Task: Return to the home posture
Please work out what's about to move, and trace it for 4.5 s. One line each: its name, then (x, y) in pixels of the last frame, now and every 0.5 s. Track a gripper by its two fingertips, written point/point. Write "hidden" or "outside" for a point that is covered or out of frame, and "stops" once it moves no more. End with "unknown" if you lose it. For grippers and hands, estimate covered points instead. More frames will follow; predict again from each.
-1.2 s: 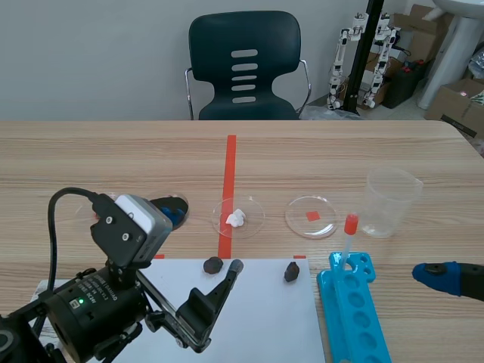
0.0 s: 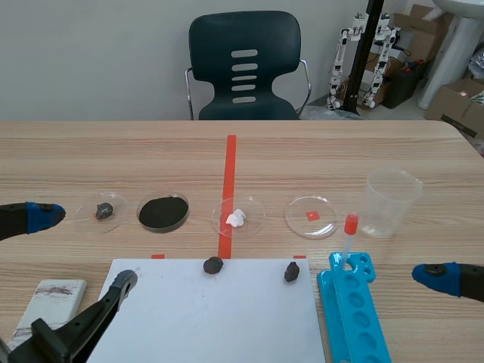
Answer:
robot's left gripper: (64, 222)/(124, 274) (34, 268)/(99, 332) (33, 272)/(98, 338) (33, 271)/(98, 336) (33, 262)/(100, 328) stops

